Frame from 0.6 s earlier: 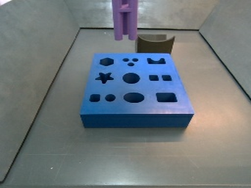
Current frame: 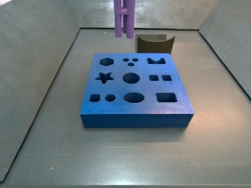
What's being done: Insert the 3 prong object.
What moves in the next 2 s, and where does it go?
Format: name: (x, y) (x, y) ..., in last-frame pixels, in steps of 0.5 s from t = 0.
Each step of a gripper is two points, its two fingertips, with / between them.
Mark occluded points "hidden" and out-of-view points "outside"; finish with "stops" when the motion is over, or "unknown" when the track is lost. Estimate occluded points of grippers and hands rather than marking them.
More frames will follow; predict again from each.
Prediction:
purple three-prong peg: (125, 16) (125, 18) (124, 24) (136, 28) (130, 29)
robot gripper: outside outside (136, 15)/(116, 9) (146, 21)/(130, 14) (138, 23)/(124, 16)

